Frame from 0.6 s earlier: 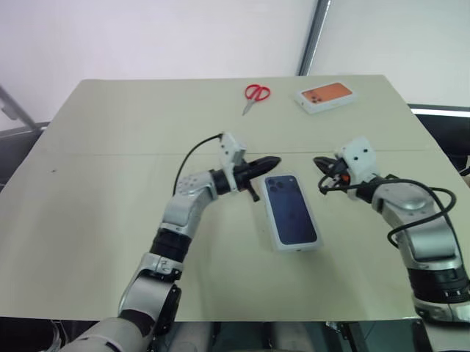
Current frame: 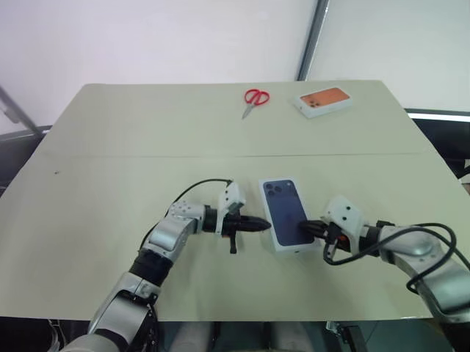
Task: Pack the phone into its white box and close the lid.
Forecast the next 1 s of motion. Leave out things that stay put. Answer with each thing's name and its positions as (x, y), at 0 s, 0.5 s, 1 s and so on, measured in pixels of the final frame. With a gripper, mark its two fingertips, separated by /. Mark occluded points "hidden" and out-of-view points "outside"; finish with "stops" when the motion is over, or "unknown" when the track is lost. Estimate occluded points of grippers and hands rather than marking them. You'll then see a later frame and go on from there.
left gripper: (265, 225)/(272, 225) (215, 199)/(224, 214) (180, 194)/(191, 219)
right gripper: (302, 224)/(297, 225) (317, 204)/(307, 222) (335, 199)/(322, 229)

